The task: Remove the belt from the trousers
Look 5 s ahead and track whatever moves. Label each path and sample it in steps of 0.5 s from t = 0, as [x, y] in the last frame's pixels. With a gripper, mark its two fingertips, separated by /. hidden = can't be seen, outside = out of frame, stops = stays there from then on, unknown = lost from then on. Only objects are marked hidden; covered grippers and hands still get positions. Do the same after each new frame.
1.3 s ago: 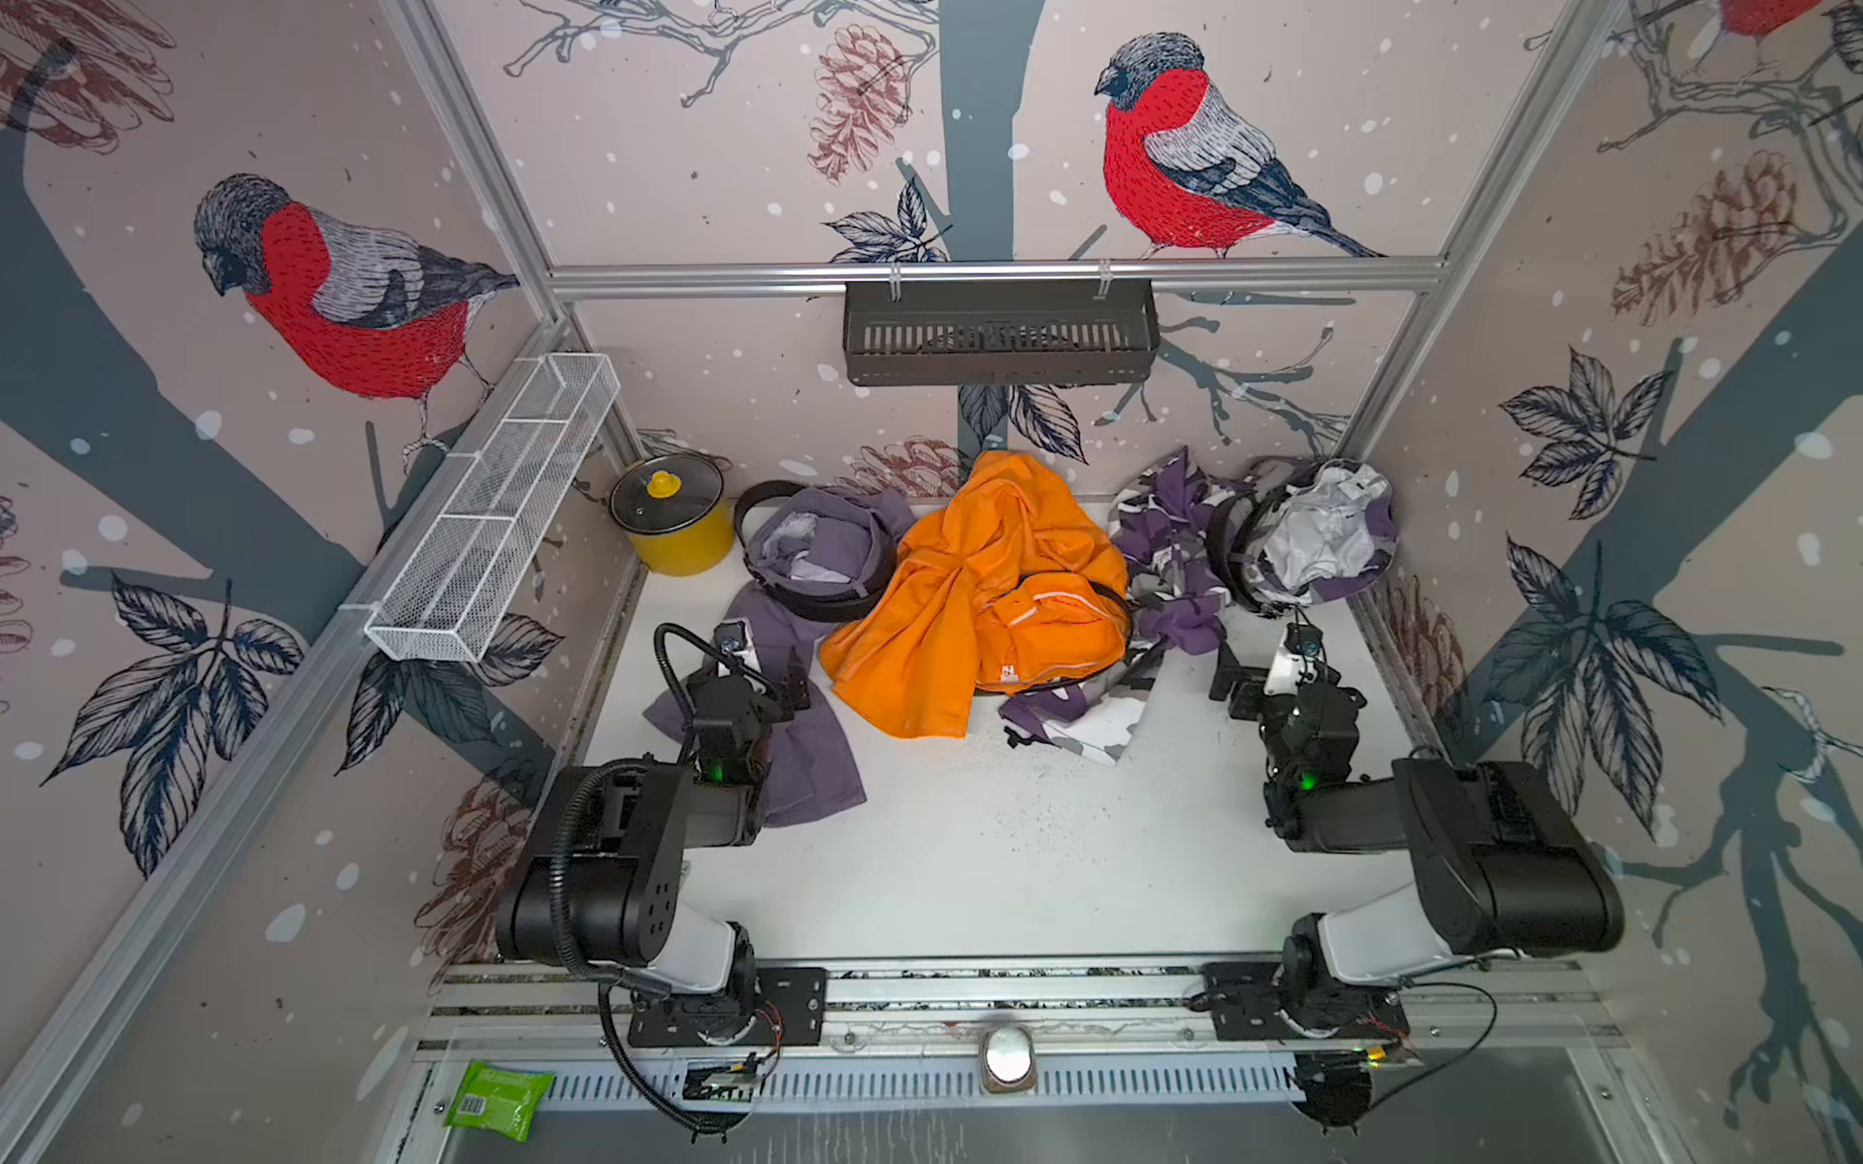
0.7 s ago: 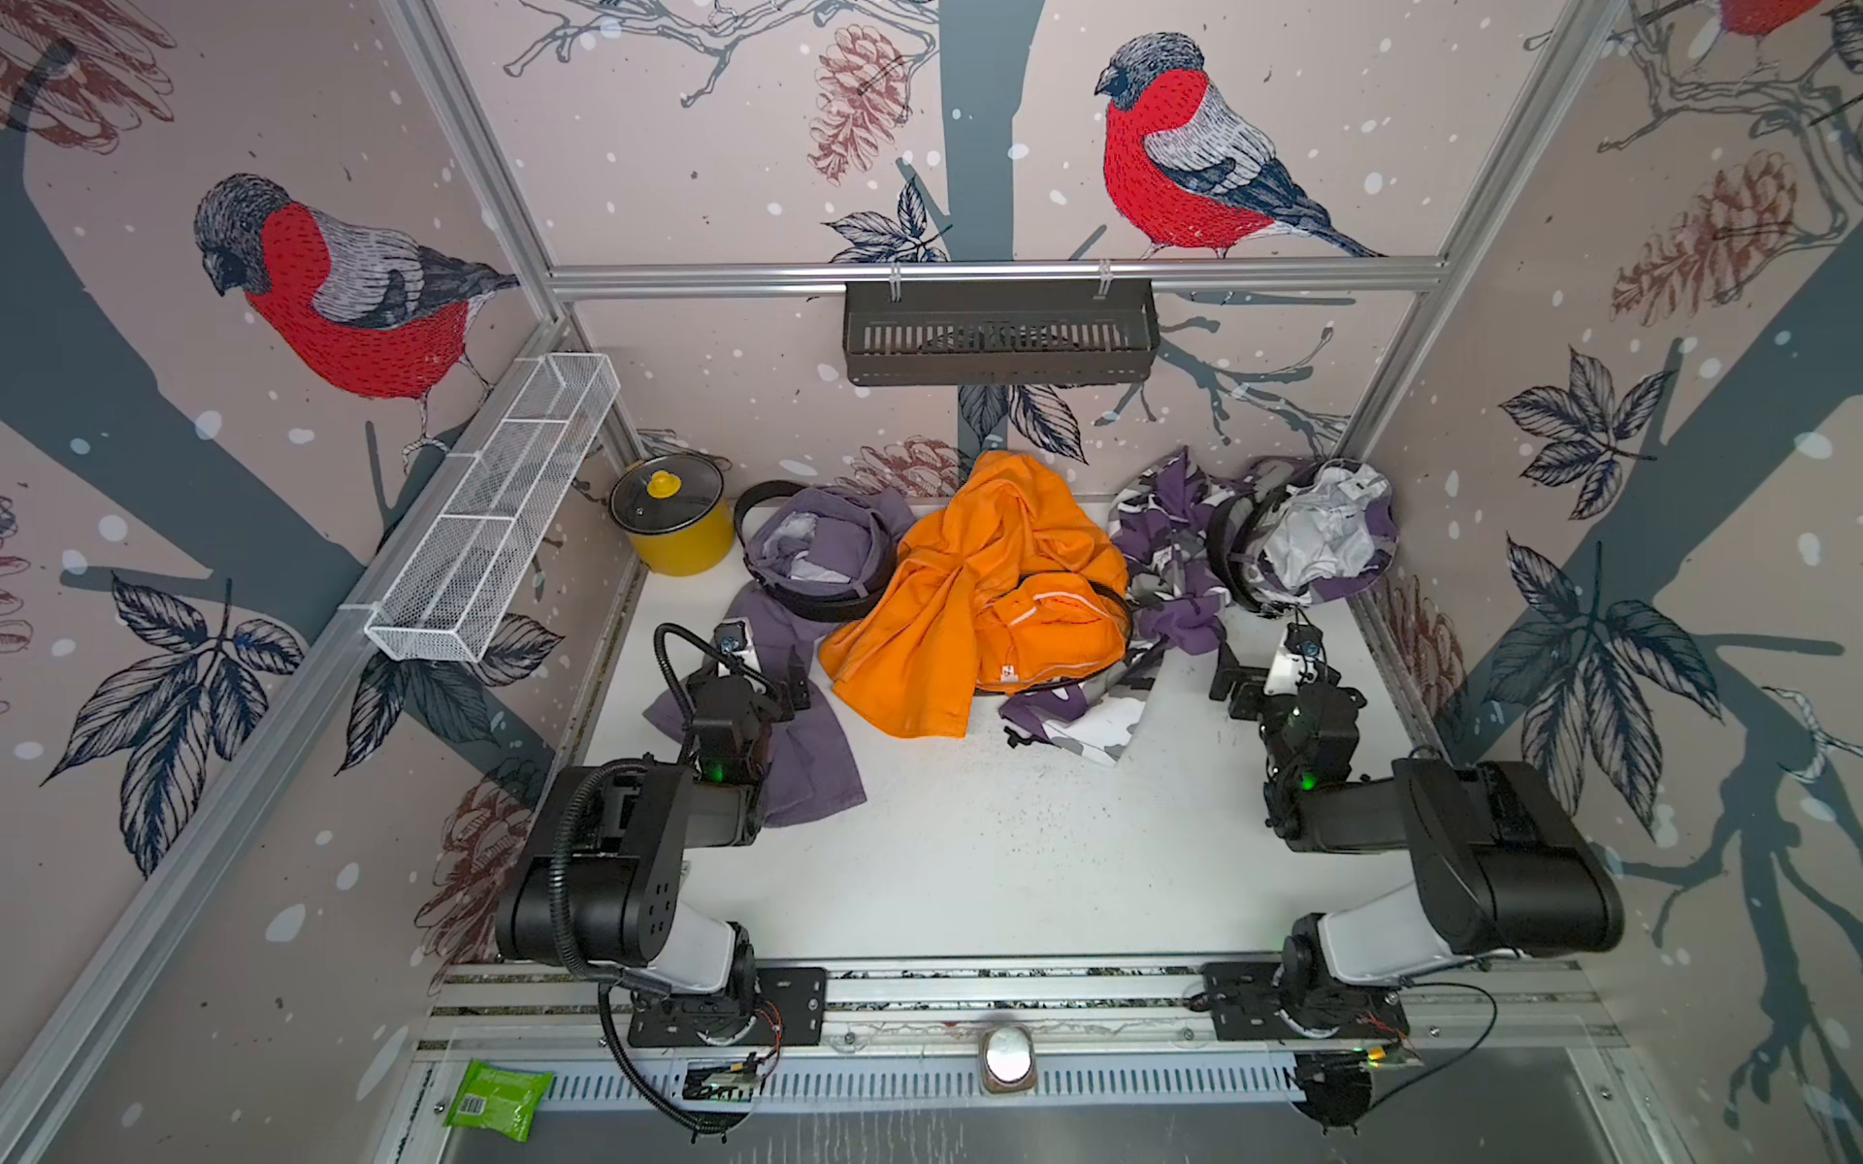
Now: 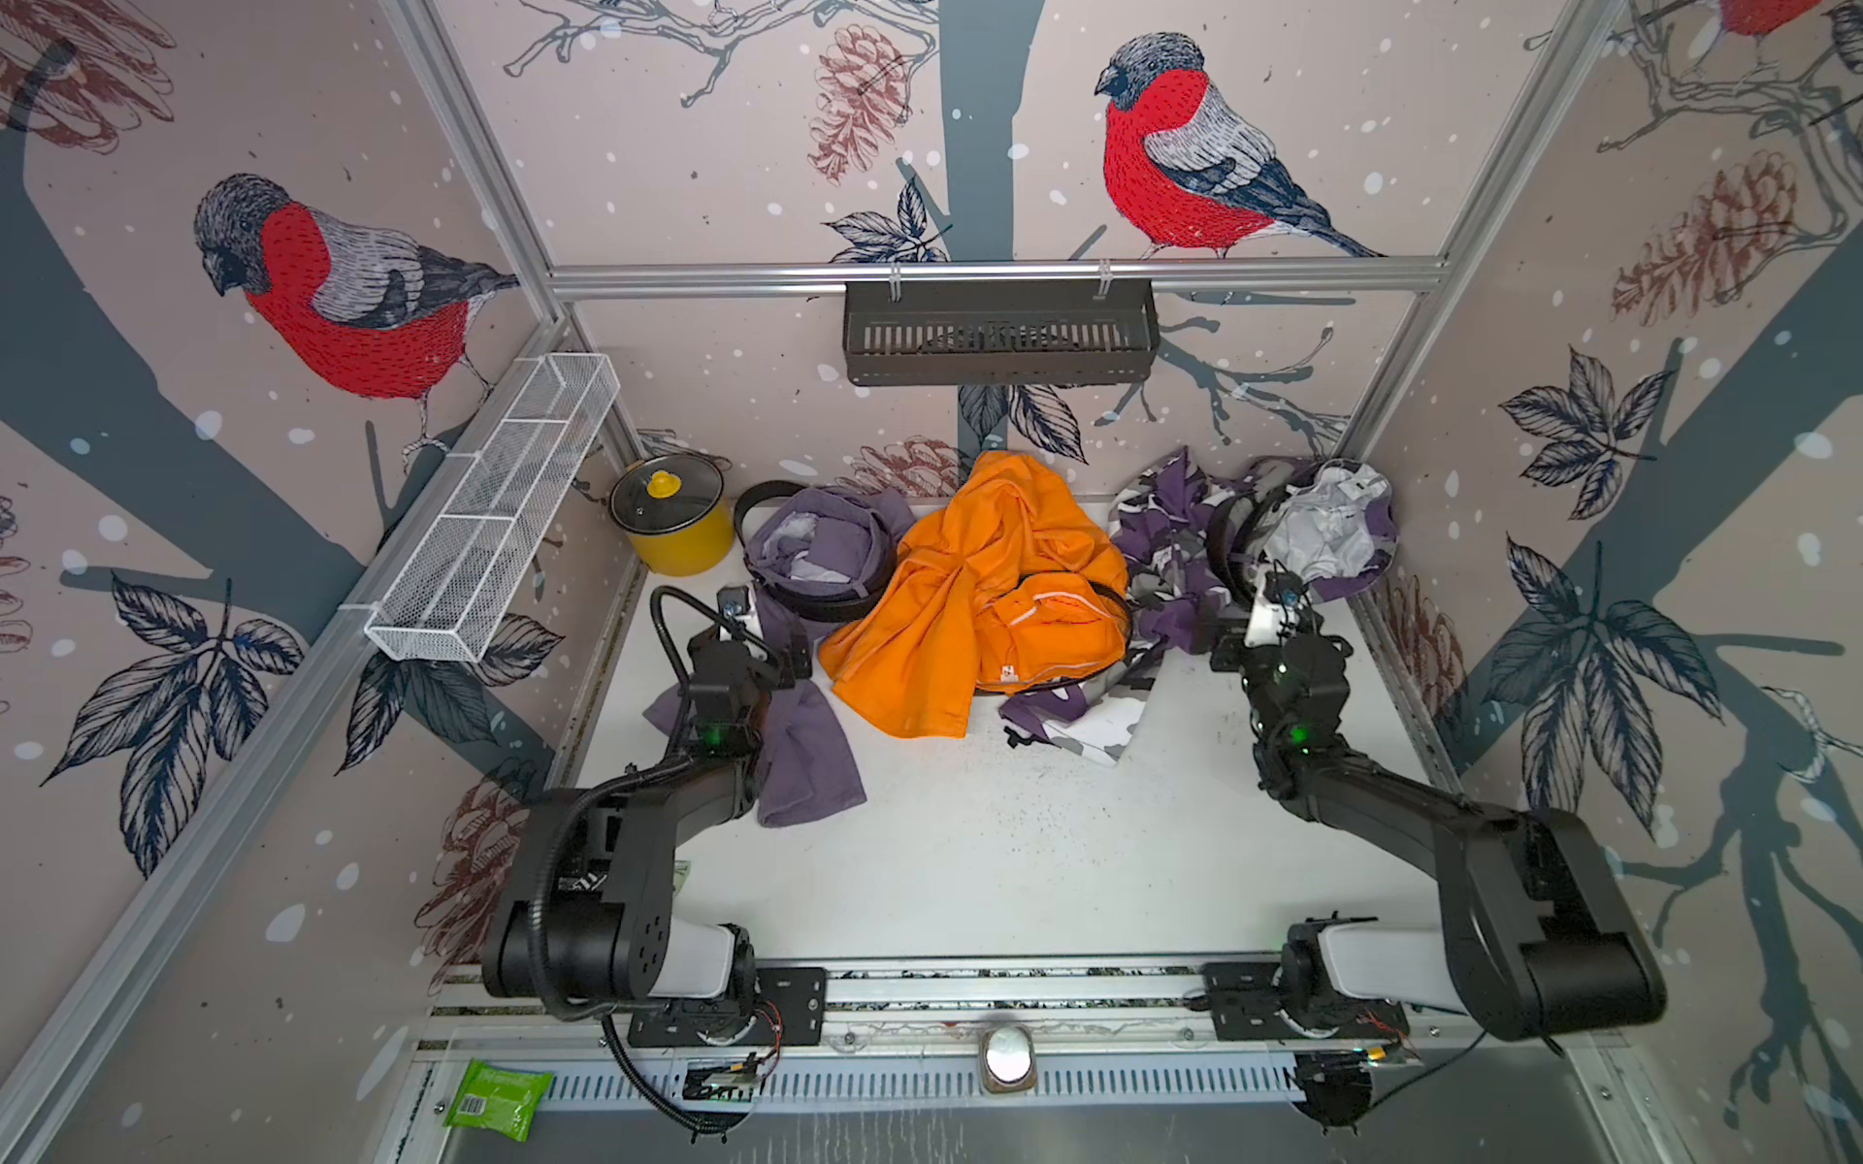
purple trousers: [789, 646] [791, 646] [793, 646] [795, 646] [804, 643] [826, 648] [841, 668] [846, 672] [848, 672] [858, 675] [875, 681]
black belt: [812, 553] [813, 553] [814, 553] [815, 551] [842, 530] [923, 546] [985, 634] [985, 665] [977, 683] [970, 701] [980, 707]
orange trousers: [981, 594] [1021, 588] [1060, 583] [1092, 579] [1092, 579] [1106, 579] [1127, 579] stops
purple and white camouflage trousers: [1217, 582] [1236, 586] [1256, 590] [1272, 594] stops
left gripper: [719, 626]/[801, 629] [772, 606]/[835, 611] [825, 586]/[869, 593] [870, 573]/[894, 581] [893, 558]/[902, 564] [962, 560]/[969, 567] [1038, 634]/[1062, 653] [1038, 655]/[1080, 677] [1016, 665]/[1057, 678] [978, 683]/[1018, 698] [958, 667]/[994, 691]
right gripper: [1220, 623]/[1301, 620] [1178, 608]/[1232, 615] [1137, 594]/[1162, 609] [1111, 577]/[1114, 602] [1131, 565]/[1132, 596] [1141, 554]/[1146, 584] [1143, 538]/[1153, 569] [1070, 547]/[1081, 576] [1012, 558]/[1025, 587] [1010, 596]/[1024, 624] [1037, 638]/[1048, 666]

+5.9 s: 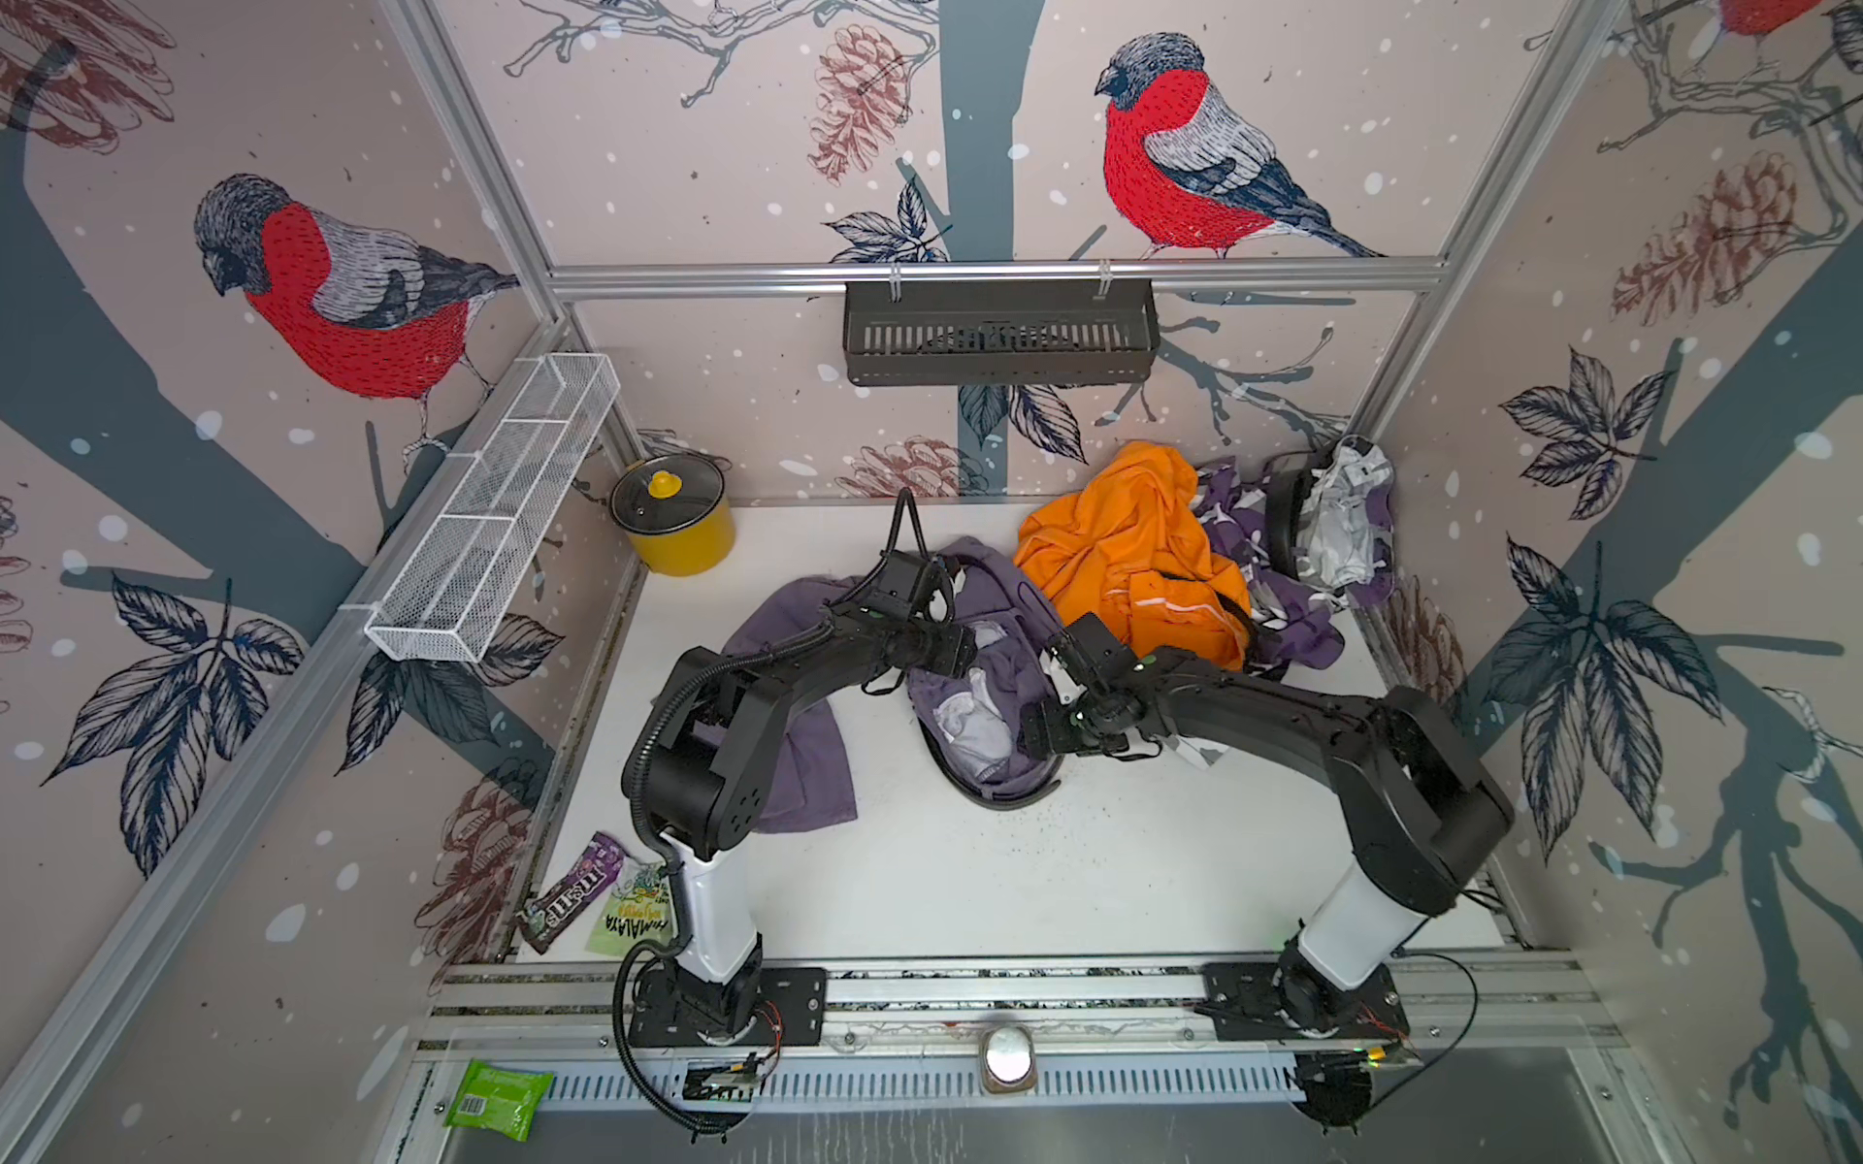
purple trousers: [882, 681] [882, 680] [885, 665] [906, 610] [952, 602] [925, 677] [911, 690] [911, 690] [909, 681] [907, 668] [915, 691]
black belt: [993, 707] [990, 706] [996, 680] [1015, 594] [1054, 582] [1035, 655] [1033, 667] [1033, 663] [1021, 622] [1002, 548] [1033, 598]
left gripper: [958, 631]/[975, 649] [952, 631]/[964, 640] [947, 611]/[955, 620] [916, 533]/[922, 542] [926, 553]/[931, 562] [951, 621]/[957, 628] [958, 620]/[964, 629] [957, 617]/[962, 626] [931, 591]/[931, 614] [895, 550]/[884, 599] [942, 606]/[950, 641]
right gripper: [1028, 713]/[1036, 745] [1047, 716]/[1052, 734] [1063, 685]/[1066, 694] [1114, 541]/[1117, 553] [1182, 498]/[1185, 509] [1103, 605]/[1112, 624] [1021, 699]/[1044, 732] [979, 742]/[1005, 773] [980, 676]/[995, 694] [982, 570]/[990, 581] [1028, 611]/[1035, 622]

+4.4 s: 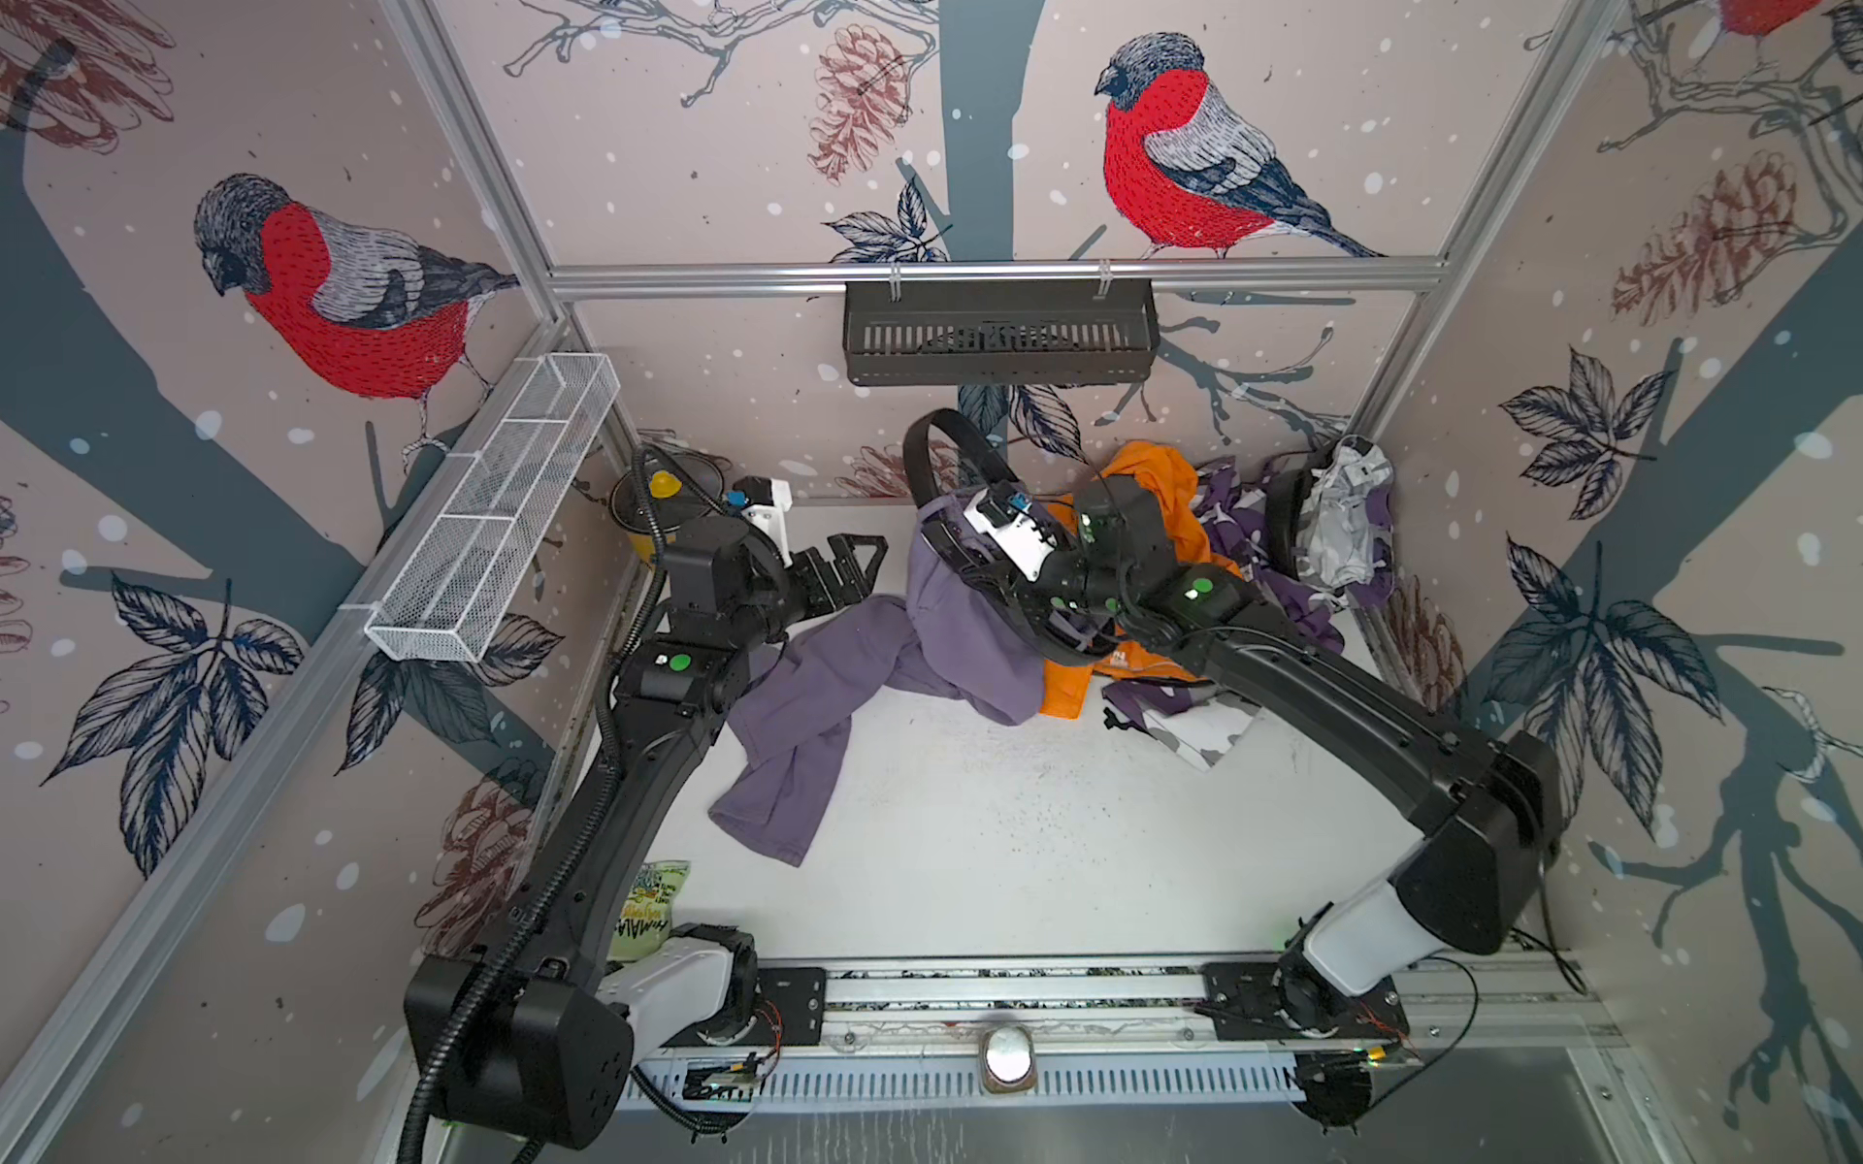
purple trousers: [905, 663] [914, 686] [922, 709] [923, 710] [923, 711] [923, 713] [927, 713] [935, 717] [931, 722] [919, 731] [914, 736]
black belt: [996, 538] [1027, 588] [1057, 637] [1068, 672] [1064, 672] [1060, 672] [1071, 677] [1076, 680] [1077, 681] [1048, 652] [1042, 655]
left gripper: [885, 538]/[870, 591] [933, 595]/[937, 633] [981, 651]/[1003, 675] [978, 657]/[998, 674] [950, 652]/[964, 669] [923, 647]/[930, 664] [976, 646]/[988, 668] [991, 672]/[1004, 689] [998, 687]/[1004, 698] [991, 660]/[997, 669] [984, 652]/[990, 661]
right gripper: [972, 562]/[981, 573] [1019, 602]/[1026, 614] [1065, 643]/[1071, 655] [1046, 656]/[1068, 685] [1049, 677]/[1068, 703] [1053, 697]/[1068, 721] [1071, 706]/[1081, 722] [1075, 696]/[1086, 713] [1033, 690]/[1051, 719] [1033, 675]/[1044, 692] [1057, 678]/[1068, 693]

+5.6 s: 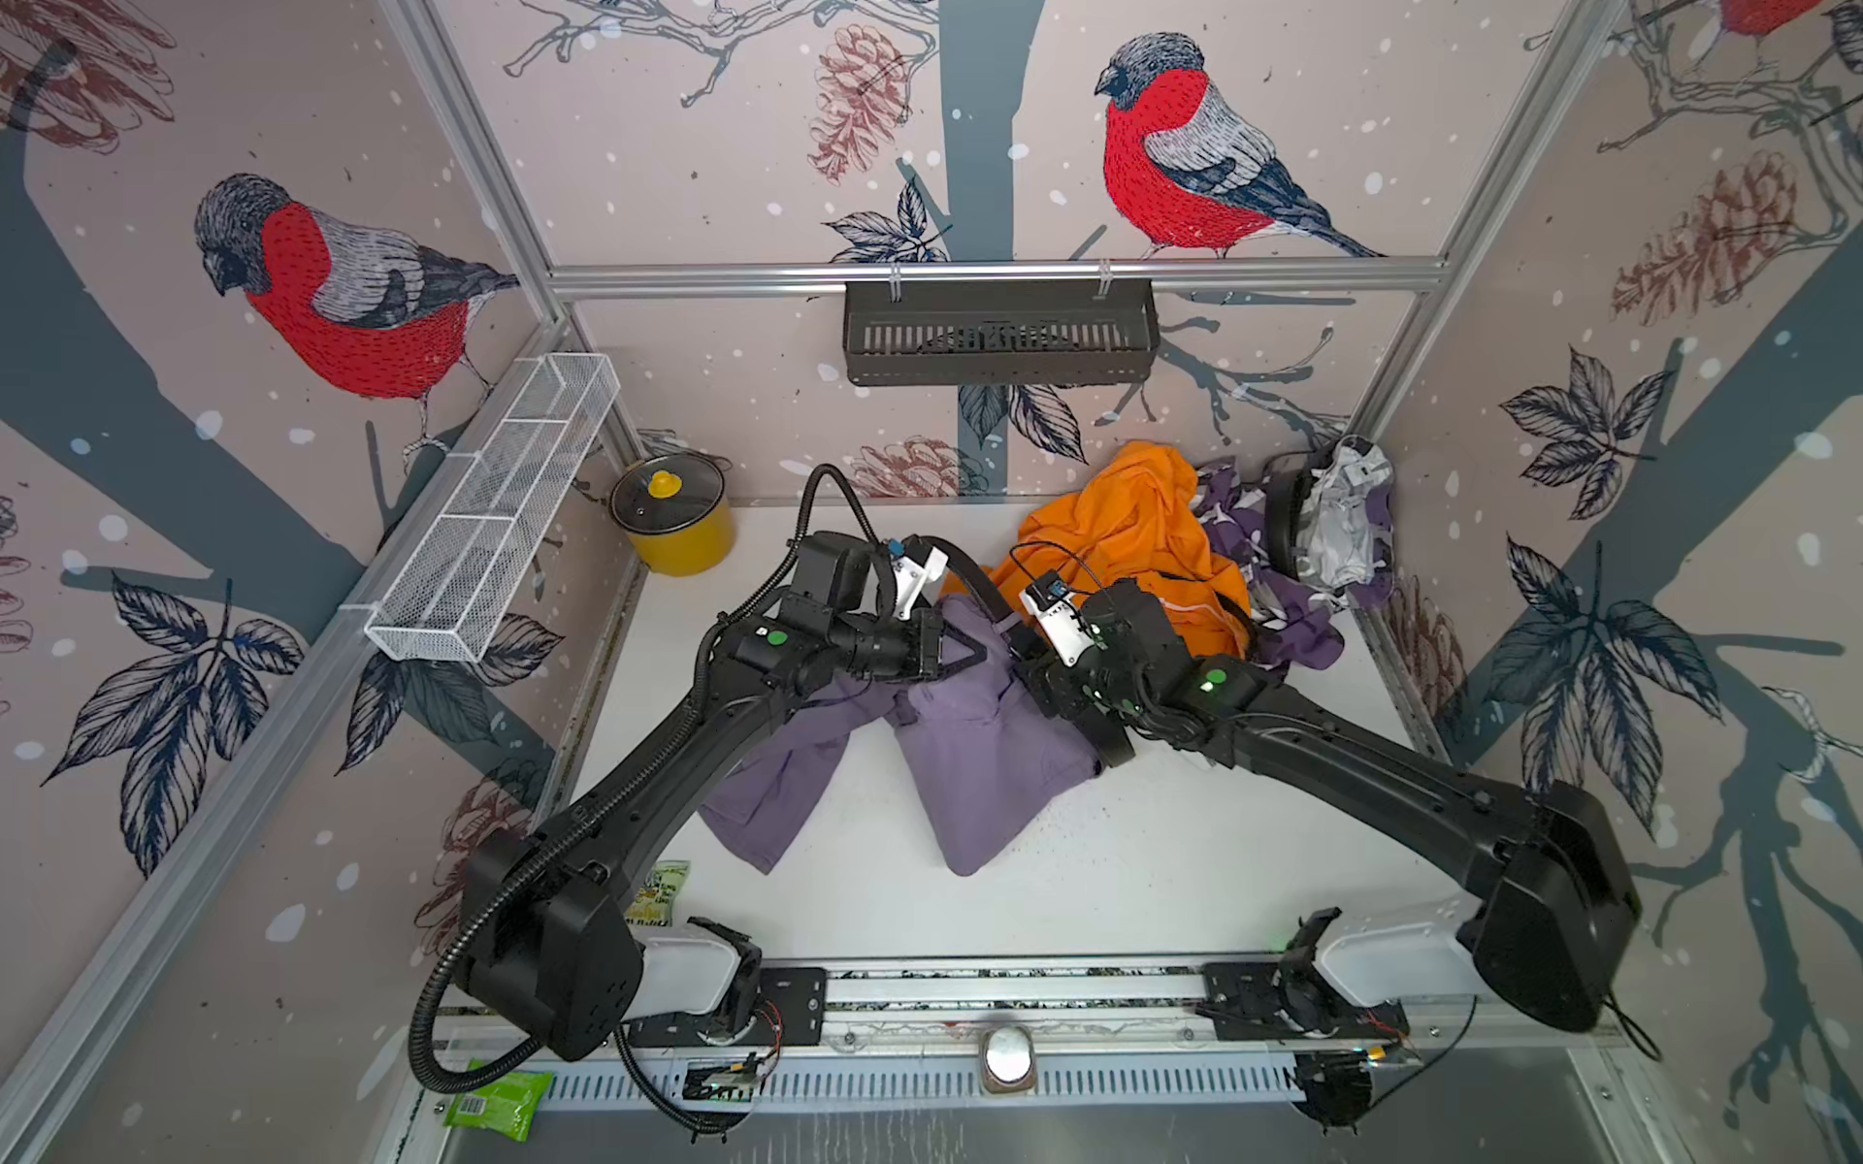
black belt: [1030, 652] [1007, 650] [998, 649] [1019, 645] [1038, 643] [1042, 650] [1046, 654] [1049, 653] [1054, 658] [1059, 661] [1077, 666]
left gripper: [981, 649]/[987, 658] [937, 642]/[941, 652] [911, 629]/[915, 645] [938, 611]/[945, 636] [980, 609]/[986, 636] [984, 625]/[985, 653] [972, 636]/[970, 666] [960, 640]/[954, 675] [1042, 640]/[1007, 687] [1054, 637]/[1025, 678] [1036, 640]/[1013, 672]
right gripper: [1022, 666]/[1039, 693] [1034, 665]/[1048, 685] [1043, 663]/[1055, 681] [1053, 658]/[1065, 675] [1071, 648]/[1082, 665] [1084, 645]/[1095, 662] [1096, 645]/[1108, 663] stops

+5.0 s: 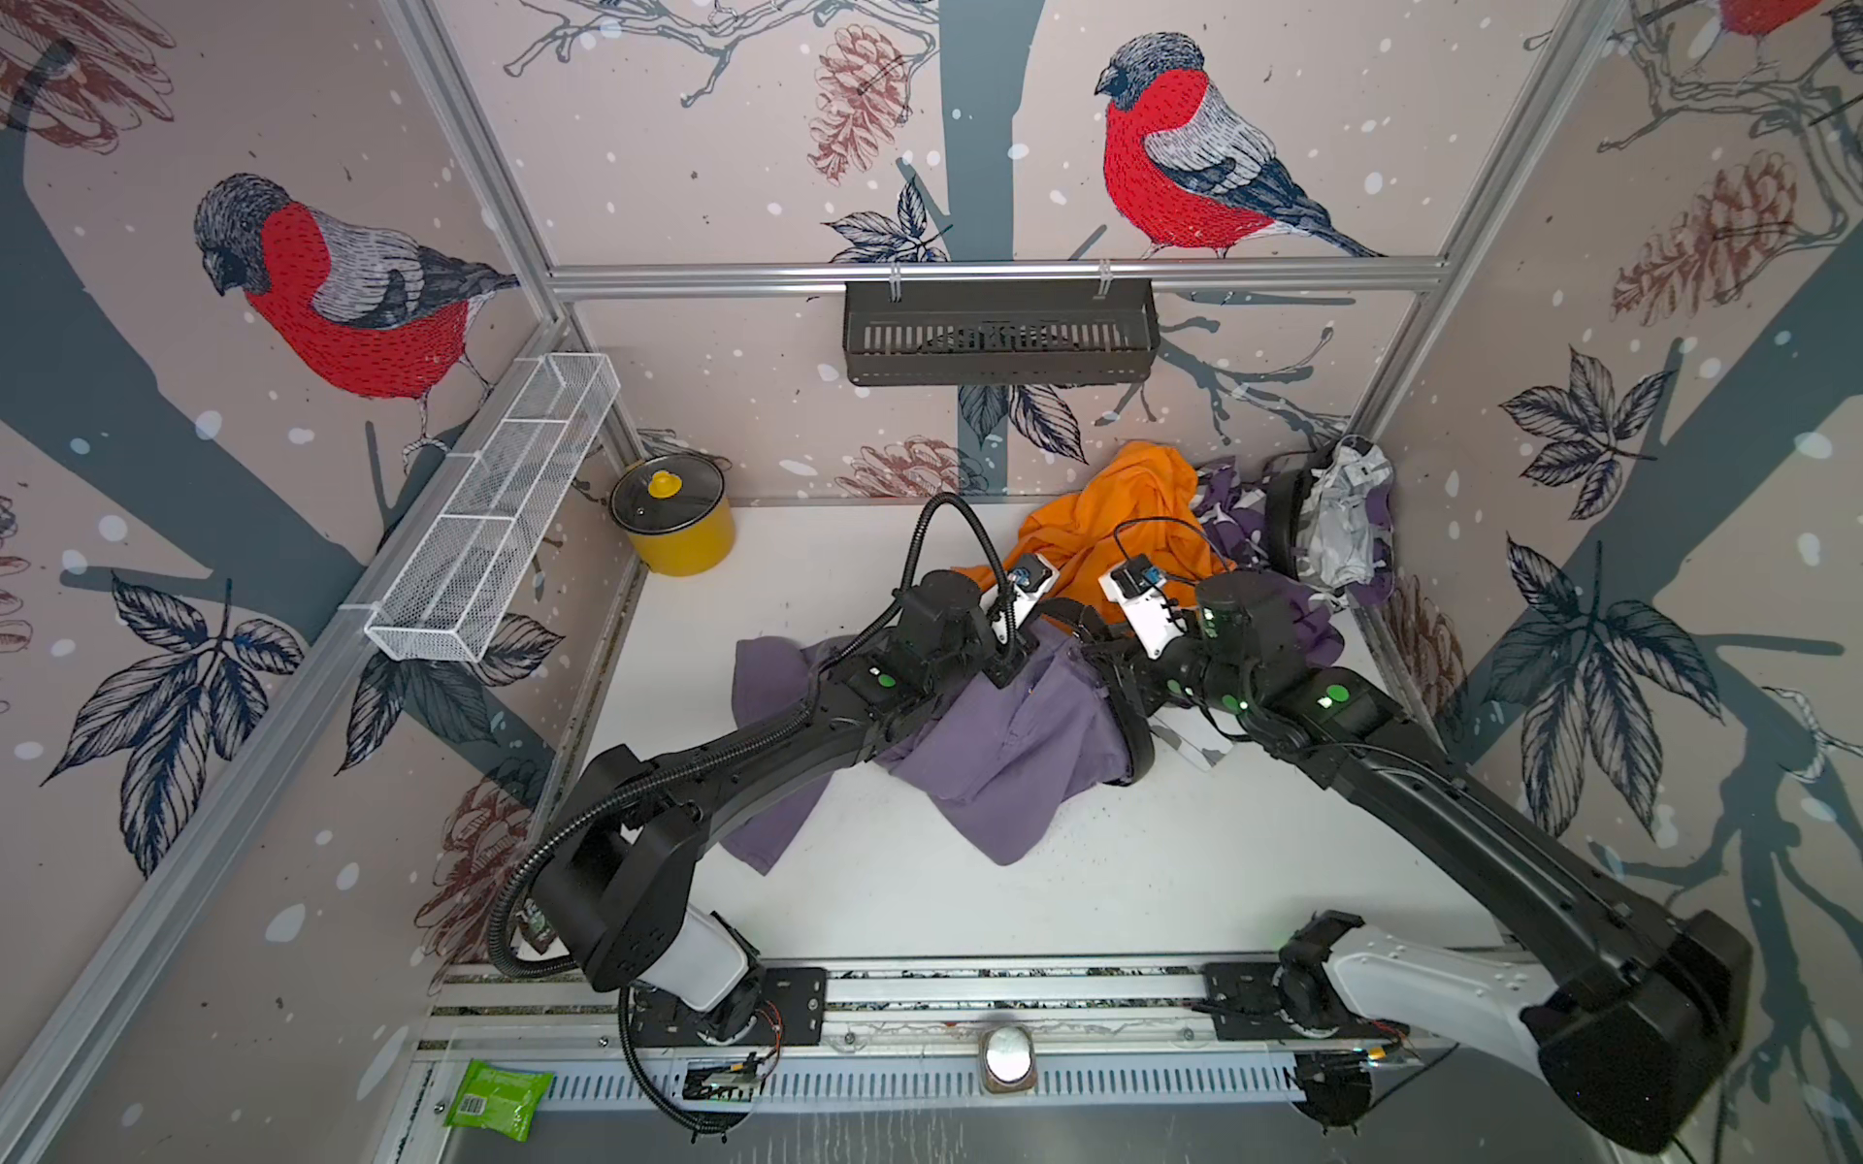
black belt: [1077, 666] [1083, 686] [1075, 687] [1074, 687] [1074, 687] [1072, 687] [1061, 682] [1044, 675] stops
left gripper: [1036, 640]/[1013, 672] [1009, 655]/[992, 686] [995, 665]/[982, 694] [993, 666]/[981, 695] [993, 668]/[981, 694] [990, 674]/[981, 693] [978, 672]/[972, 683] [958, 653]/[952, 665] [959, 645]/[948, 669] [974, 634]/[960, 668] [986, 621]/[974, 649]
right gripper: [1106, 652]/[1118, 669] [1074, 679]/[1093, 703] [1047, 675]/[1068, 701] [1027, 662]/[1047, 685] [1022, 658]/[1041, 679] [1025, 654]/[1041, 673] [1040, 651]/[1054, 669] [1051, 647]/[1065, 669] [1041, 643]/[1056, 664] stops

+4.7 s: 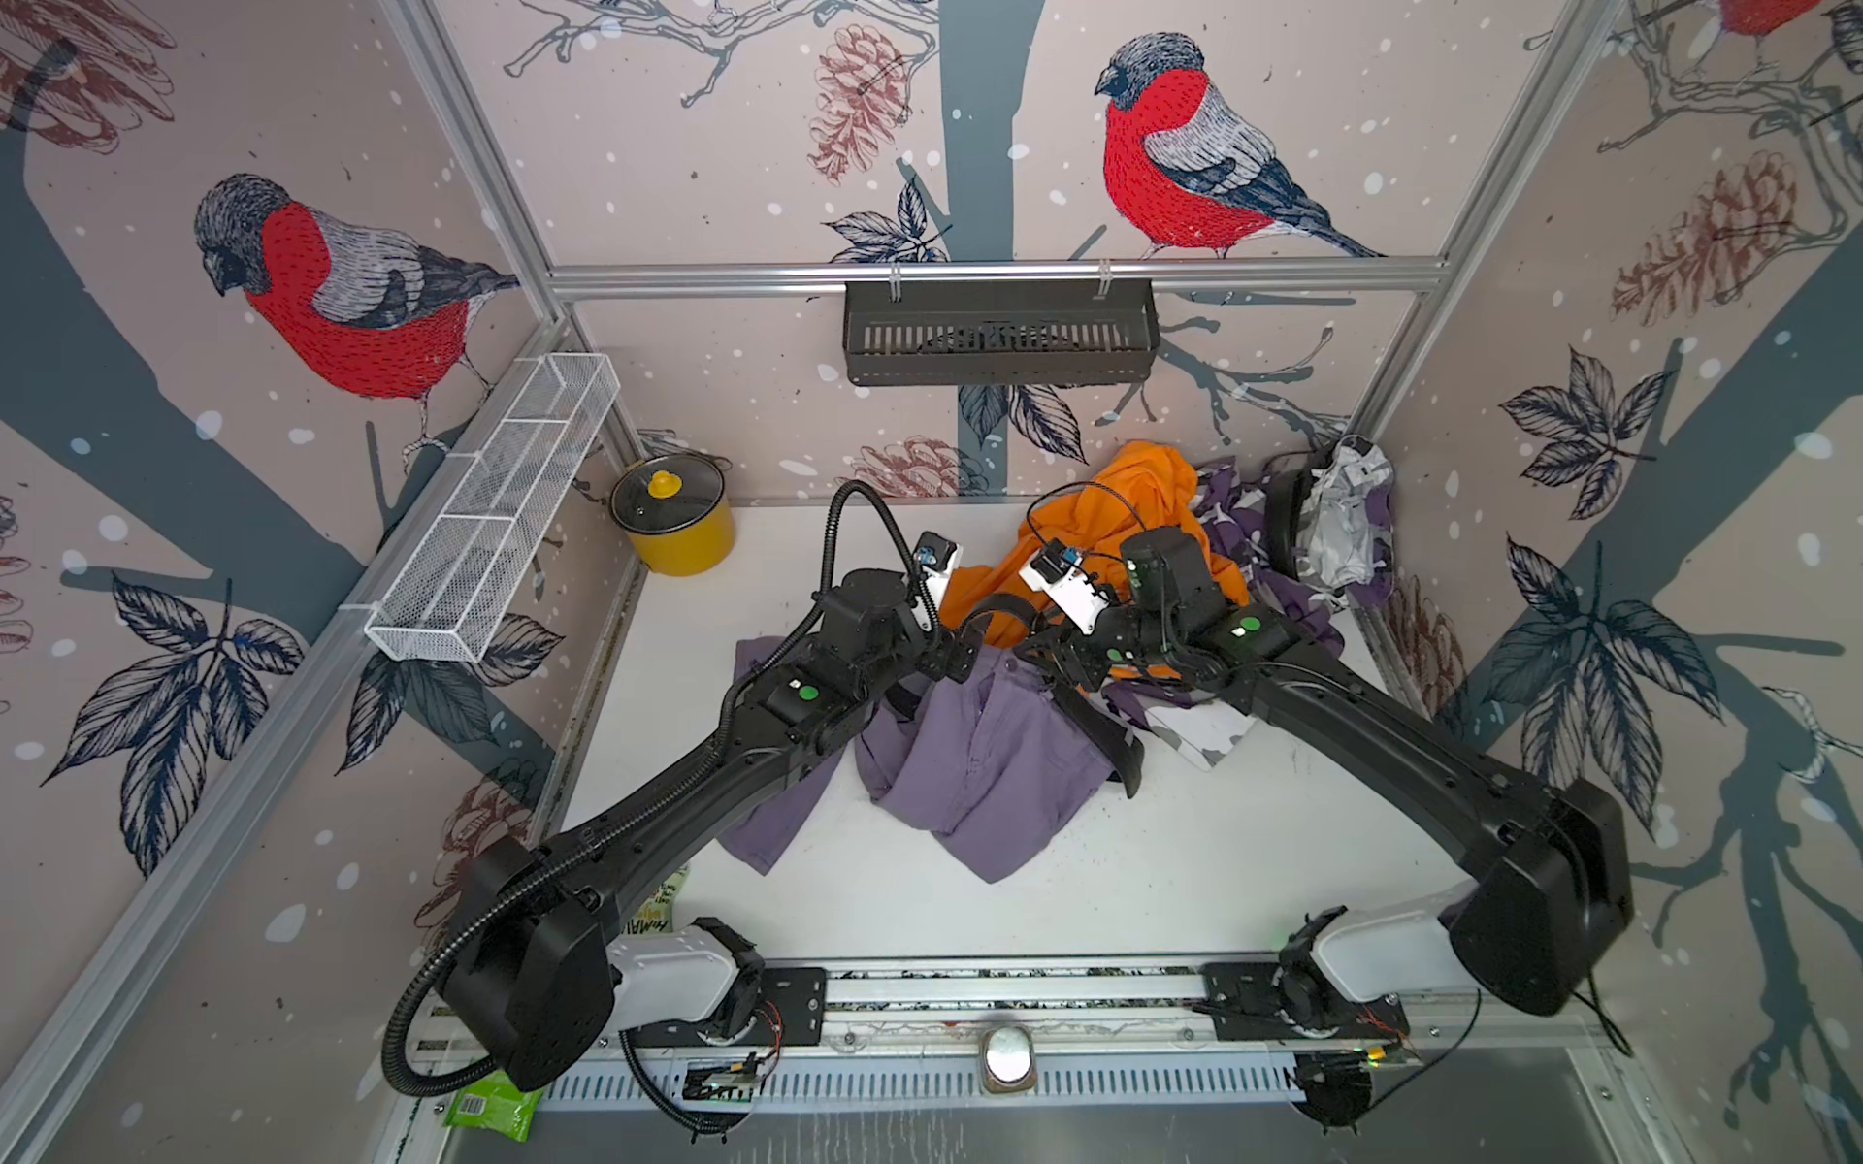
black belt: [1036, 669] [1030, 669] [1007, 671] [984, 690] stops
left gripper: [981, 629]/[967, 663] [974, 621]/[964, 644] [932, 634]/[926, 645] [902, 663]/[894, 672] [898, 673]/[889, 682] [897, 675]/[888, 684] [897, 675]/[888, 684] [897, 675]/[888, 684] [903, 674]/[894, 686] [918, 671]/[908, 691] [934, 668]/[923, 696]
right gripper: [1028, 640]/[1042, 661] [1025, 638]/[1040, 658] [1015, 639]/[1030, 659] [998, 666]/[1016, 687] [984, 666]/[1004, 689] [962, 676]/[985, 697] stops

